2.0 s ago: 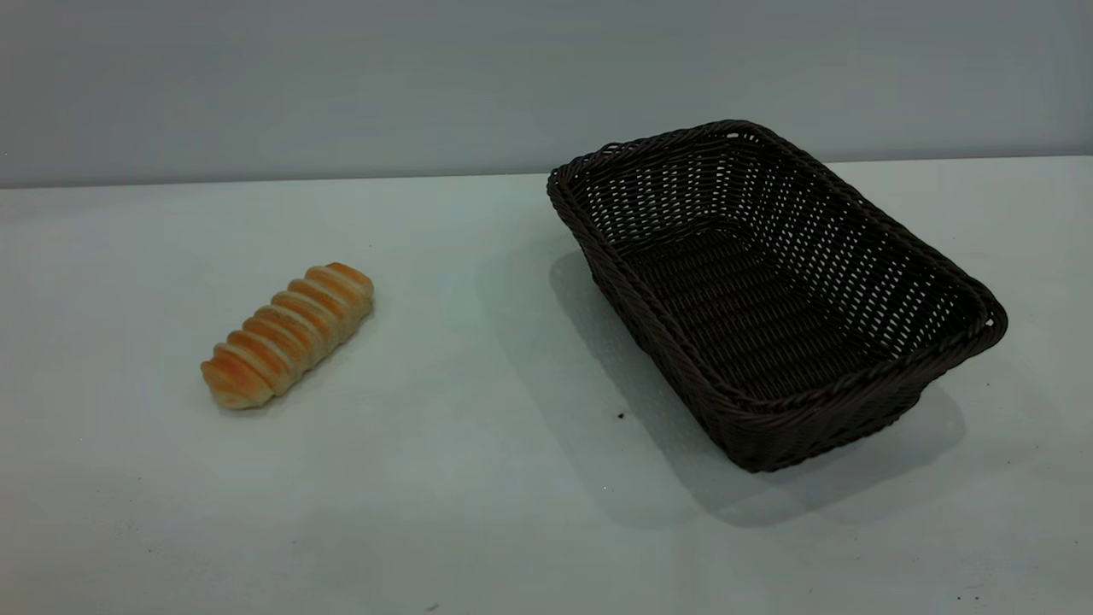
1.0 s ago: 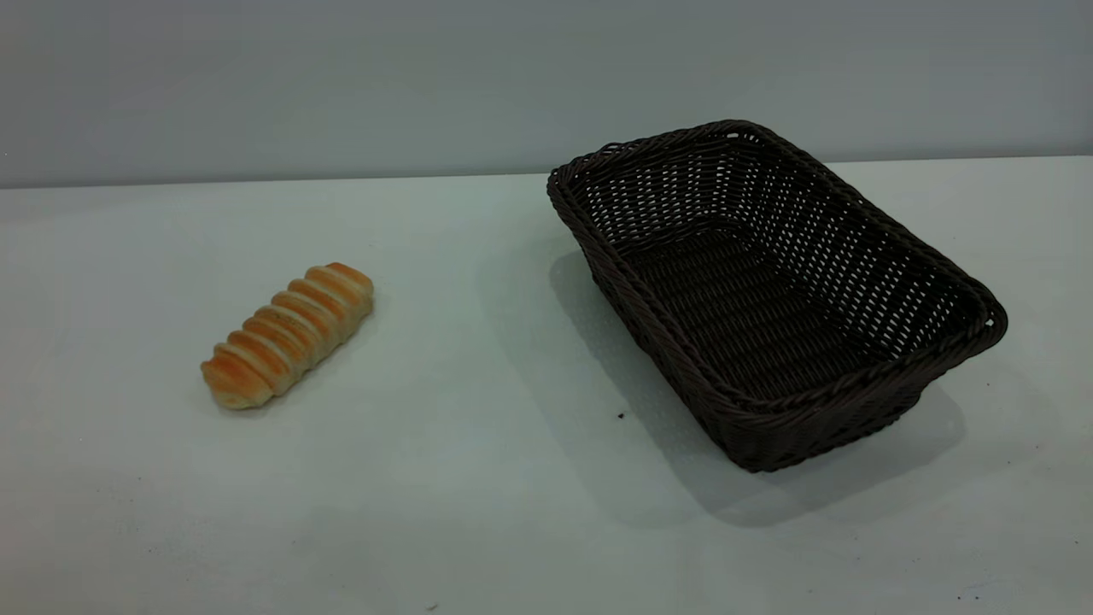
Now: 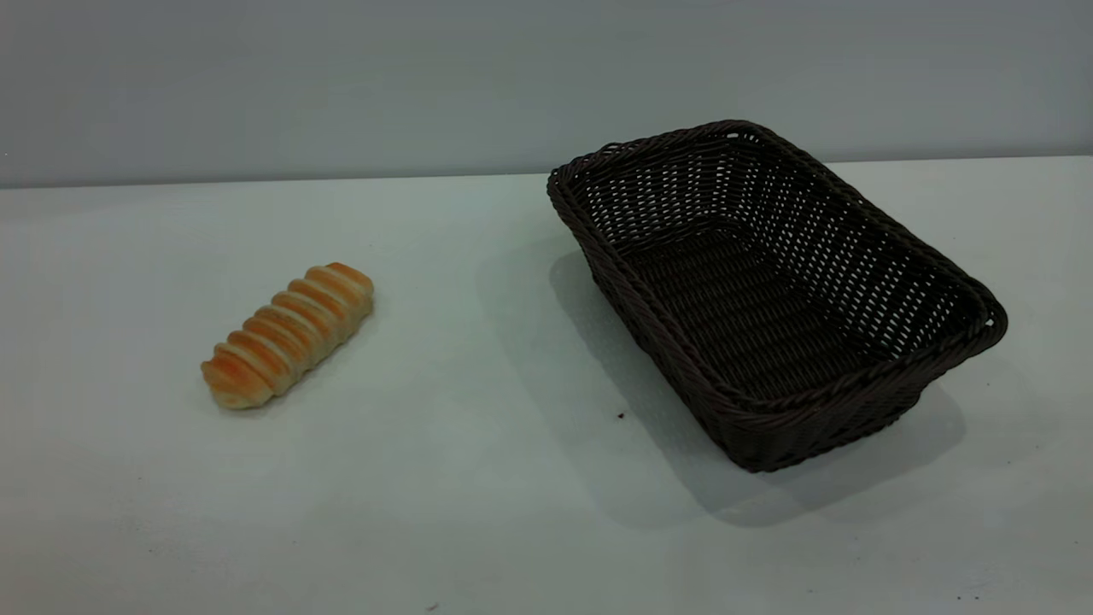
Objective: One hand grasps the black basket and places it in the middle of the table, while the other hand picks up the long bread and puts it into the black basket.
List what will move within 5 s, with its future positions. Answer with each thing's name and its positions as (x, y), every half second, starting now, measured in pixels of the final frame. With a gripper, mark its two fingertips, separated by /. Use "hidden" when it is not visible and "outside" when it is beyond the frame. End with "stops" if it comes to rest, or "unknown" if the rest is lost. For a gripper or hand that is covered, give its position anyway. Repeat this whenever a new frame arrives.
black wicker basket: (770, 294) (770, 294) (770, 294) (770, 294) (770, 294) (760, 296) (706, 309) (633, 316) (552, 332) (523, 360) (494, 387)
right gripper: outside outside outside (916, 389)/(987, 406) (890, 375)/(956, 411) (869, 364)/(925, 412) (867, 366)/(898, 399) (827, 349)/(846, 369) (756, 327)/(783, 343) (736, 328)/(777, 351) (717, 330)/(771, 358)

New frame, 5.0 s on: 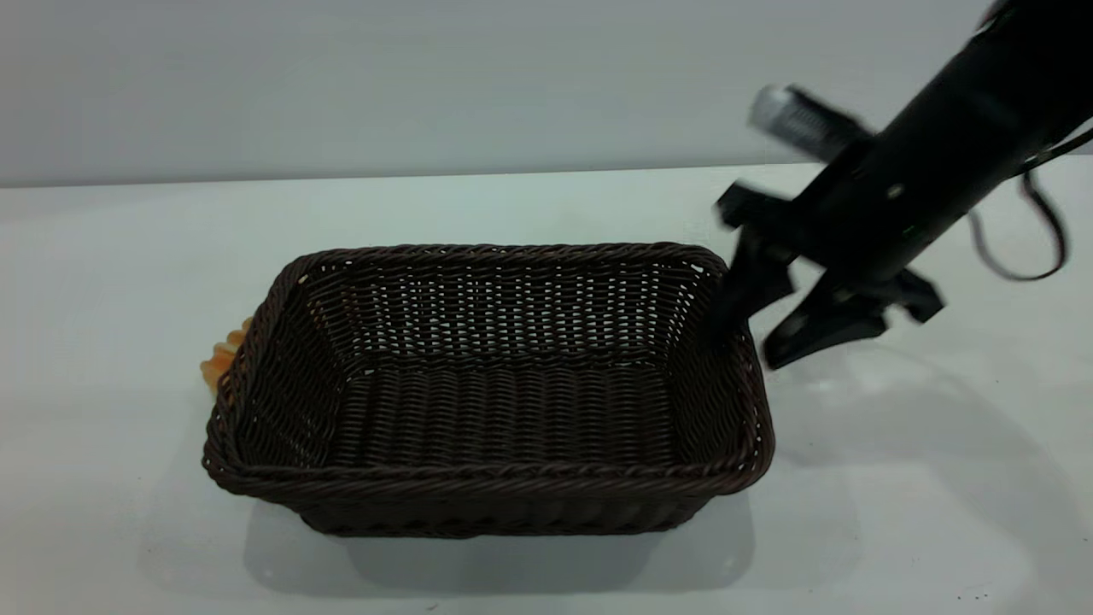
long ridged bread: (287, 335) (287, 335) (287, 335) (287, 335) (287, 335) (290, 279) (293, 219) (297, 159) (358, 326) (382, 418) (389, 422)
left gripper: outside outside outside outside (164, 369)/(157, 325) (180, 311)/(181, 272) (198, 247)/(207, 215) (216, 184)/(233, 157) (302, 290)/(322, 265) (338, 307)/(360, 285) outside
right gripper: (716, 330)/(770, 359) (868, 222)/(934, 247) (1015, 175)/(1081, 202) outside outside outside outside outside outside outside outside

